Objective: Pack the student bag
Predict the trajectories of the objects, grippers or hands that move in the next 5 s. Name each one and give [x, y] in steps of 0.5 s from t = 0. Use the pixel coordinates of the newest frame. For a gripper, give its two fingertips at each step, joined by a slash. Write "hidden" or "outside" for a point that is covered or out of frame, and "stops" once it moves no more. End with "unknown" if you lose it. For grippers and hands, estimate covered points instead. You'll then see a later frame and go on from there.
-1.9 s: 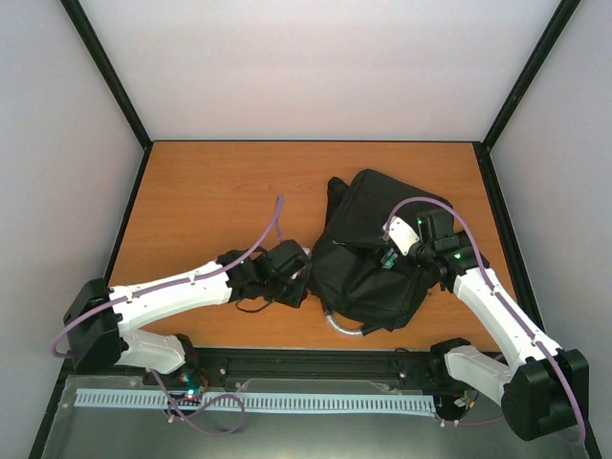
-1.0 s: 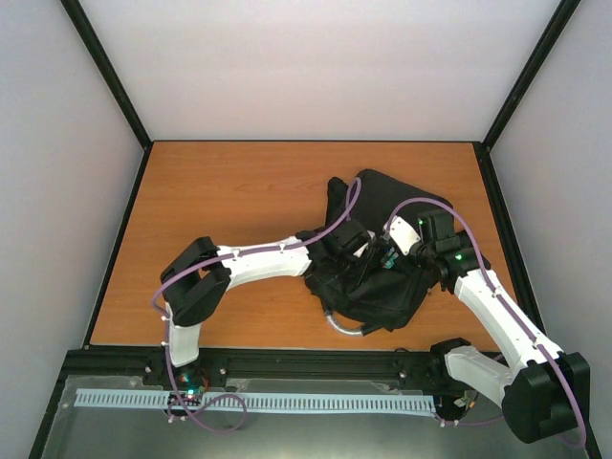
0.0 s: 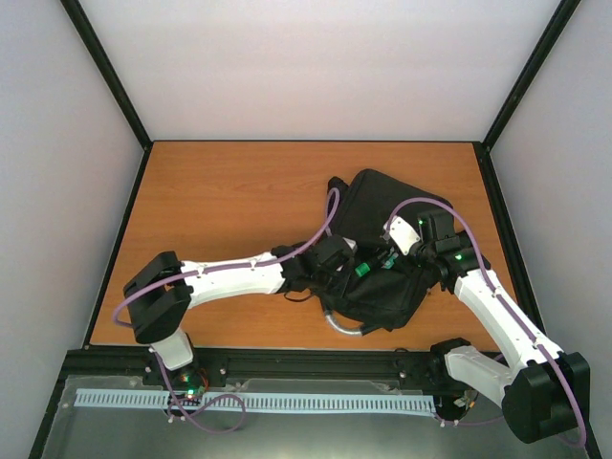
black marker with green cap: [370, 264] [377, 259] [383, 254] [387, 254] [388, 256] [388, 258] hidden hidden hidden hidden hidden
robot's left gripper: [341, 280]/[351, 284] [353, 285]/[353, 285] [372, 269]/[372, 269] [387, 262]/[387, 262] [366, 271]/[374, 275] [314, 266]/[338, 279] [308, 263]/[328, 265] [325, 275]/[329, 276] [316, 294]/[334, 296] [303, 270]/[322, 268] [320, 257]/[335, 253]
robot's right gripper: [397, 248]/[398, 248] [397, 248]/[397, 248] [397, 249]/[397, 249] [396, 250]/[397, 250] [395, 252]/[397, 249] [387, 254]/[399, 239] [414, 254]/[431, 240] [414, 267]/[427, 253] [412, 241]/[426, 229] [371, 238]/[382, 226] [351, 256]/[359, 249]

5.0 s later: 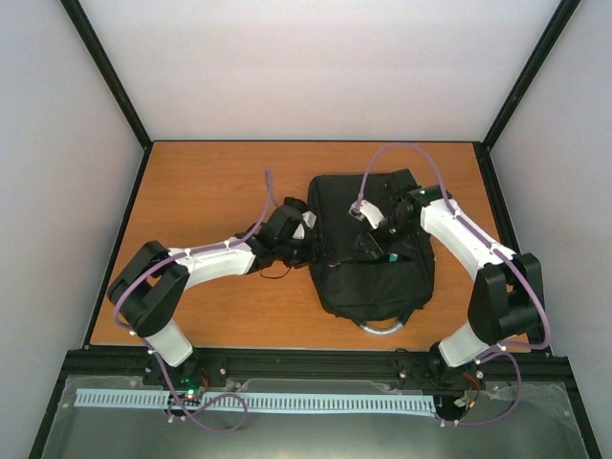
robot's left gripper: [320, 257]/[335, 253] [319, 258]/[336, 250] [311, 262]/[330, 253] [324, 258]/[341, 250] [334, 253]/[335, 252] stops
robot's right gripper: [351, 255]/[359, 248] [348, 267]/[355, 260] [348, 273]/[351, 270] [352, 272]/[352, 272] [353, 273]/[358, 269] [343, 276]/[351, 269] [341, 272]/[348, 267] [338, 274]/[349, 269] [340, 278]/[356, 269] [335, 274]/[345, 270] [342, 269]/[346, 267]

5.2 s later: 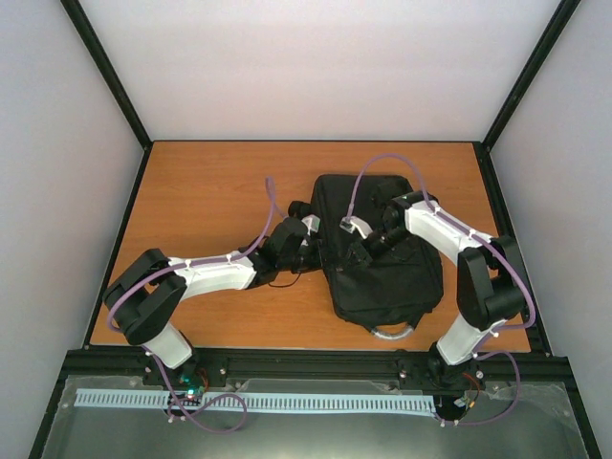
black backpack: [378, 251] [378, 252] [378, 252] [374, 252] [372, 251] [372, 251] [371, 249] [356, 238] [341, 222] [336, 218] [336, 218]
robot's left gripper: [337, 256]/[338, 256] [339, 257]/[340, 257] [338, 257]/[339, 257] [332, 259]/[333, 259] [332, 259]/[333, 259] [332, 259]/[333, 259] [327, 255]/[328, 255] [307, 242]/[308, 242] [290, 227]/[292, 227] [261, 220]/[282, 217] [231, 201]/[269, 202]
robot's right gripper: [343, 268]/[345, 267] [341, 263]/[341, 263] [362, 260]/[362, 260] [395, 255]/[395, 255] [418, 256]/[418, 256] [428, 258]/[428, 258] [426, 251]/[432, 251] [439, 222]/[449, 220] [448, 204]/[463, 201] [448, 206]/[483, 202] [437, 200]/[475, 188]

